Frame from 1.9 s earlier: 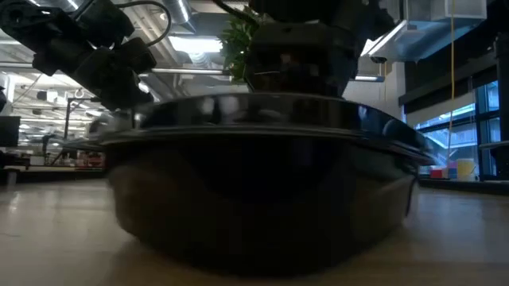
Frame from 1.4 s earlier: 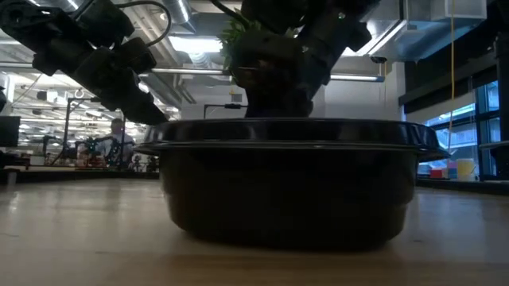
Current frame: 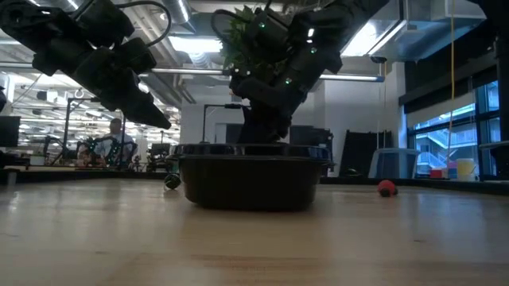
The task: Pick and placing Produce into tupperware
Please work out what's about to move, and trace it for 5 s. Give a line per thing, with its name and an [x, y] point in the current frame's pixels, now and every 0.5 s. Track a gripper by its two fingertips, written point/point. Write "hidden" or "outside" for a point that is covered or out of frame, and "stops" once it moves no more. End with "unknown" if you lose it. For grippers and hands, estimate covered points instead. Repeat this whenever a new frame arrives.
robot's right gripper: [234, 159]/[238, 161] [227, 131]/[231, 134] [319, 98]/[322, 103] [359, 152]/[362, 153] [364, 160]/[364, 159] [364, 160]/[362, 157] [381, 167]/[366, 158] [387, 178]/[368, 166] [399, 203]/[377, 190] [399, 205]/[380, 195] [398, 205]/[384, 198]

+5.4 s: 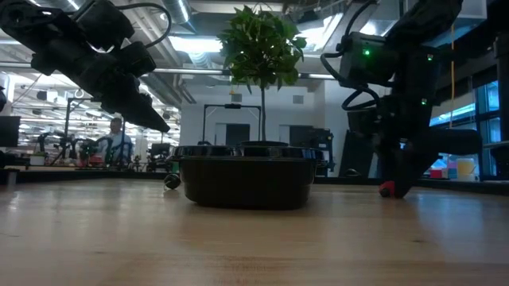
red berry: [388, 188] [366, 167] [262, 79] [235, 114] hidden hidden hidden hidden hidden hidden hidden
robot's right gripper: [396, 204]/[386, 199] [383, 185]/[378, 181] [261, 75]/[261, 80] [237, 126]/[236, 128] [246, 159]/[244, 160] [257, 170]/[255, 171] [257, 170]/[255, 171] [277, 110]/[274, 117] [361, 141]/[363, 145] [372, 175]/[376, 177] [375, 191]/[379, 190]

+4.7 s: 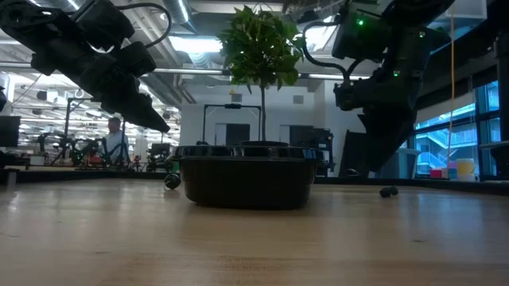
small dark blueberry: [385, 192] [385, 192] [375, 176] [364, 160] [304, 124] hidden hidden hidden hidden hidden hidden
robot's right gripper: [369, 175]/[373, 176] [379, 201]/[383, 199] [384, 204]/[386, 203] [375, 192]/[376, 192] [300, 129]/[302, 131] [272, 155]/[273, 155] [273, 167]/[275, 168] [273, 167]/[275, 168] [275, 142]/[277, 143] [357, 148]/[360, 149] [383, 173]/[390, 174]

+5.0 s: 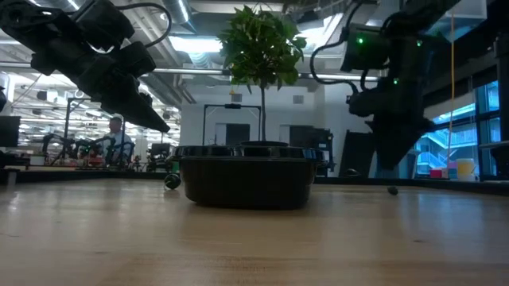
small dark blueberry: [393, 191] [393, 191] [393, 191] [393, 191] [393, 191] [393, 191] [393, 191] [393, 191] [327, 142] hidden hidden
robot's right gripper: [383, 173]/[390, 174] [380, 179]/[386, 180] [379, 179]/[388, 180] [377, 178]/[390, 180] [383, 183]/[395, 185] [386, 191]/[397, 193] [390, 203]/[400, 202] [392, 201]/[395, 201] [330, 153]/[333, 155] [277, 140]/[279, 142] [278, 165]/[281, 166]

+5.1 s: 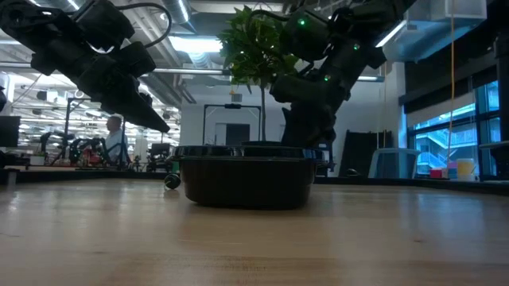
glossy dark round fruit: [172, 181] [172, 181] [172, 181] [172, 181] [172, 181] [172, 181] [172, 181] [172, 181] [172, 181] [171, 181] [182, 166]
robot's left gripper: [168, 130]/[162, 125] [169, 130]/[162, 124] [168, 131]/[163, 123] [167, 131]/[163, 122] [165, 131]/[170, 118] [166, 138]/[176, 132] [159, 176]/[175, 174] [165, 181]/[182, 178] [162, 188]/[179, 186] [163, 189]/[174, 188] [162, 189]/[169, 189]
robot's right gripper: [278, 165]/[281, 166] [275, 162]/[283, 167] [298, 138]/[303, 143] [341, 137]/[347, 143] stops

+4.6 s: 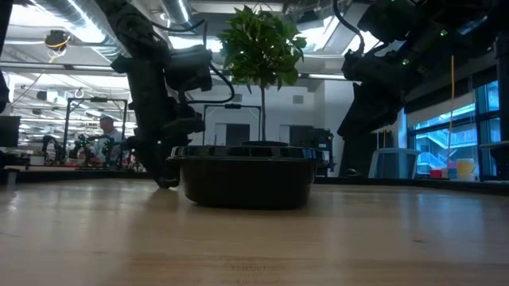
glossy dark round fruit: [170, 180] [185, 162] [199, 143] [234, 122] [247, 123] hidden hidden hidden hidden hidden hidden
robot's left gripper: [163, 189]/[173, 188] [161, 189]/[169, 189] [188, 165]/[193, 163] [239, 125]/[242, 121] [250, 150]/[252, 147] [250, 161]/[253, 159] [239, 133]/[242, 130] [210, 93]/[213, 90] [187, 118]/[189, 114] stops
robot's right gripper: [339, 139]/[344, 144] [339, 139]/[344, 144] [339, 139]/[344, 144] [339, 139]/[344, 144] [339, 138]/[344, 144] [339, 139]/[344, 144] [339, 139]/[344, 144] [322, 122]/[328, 130] [294, 126]/[306, 132] [286, 160]/[300, 161] [288, 166]/[301, 166]

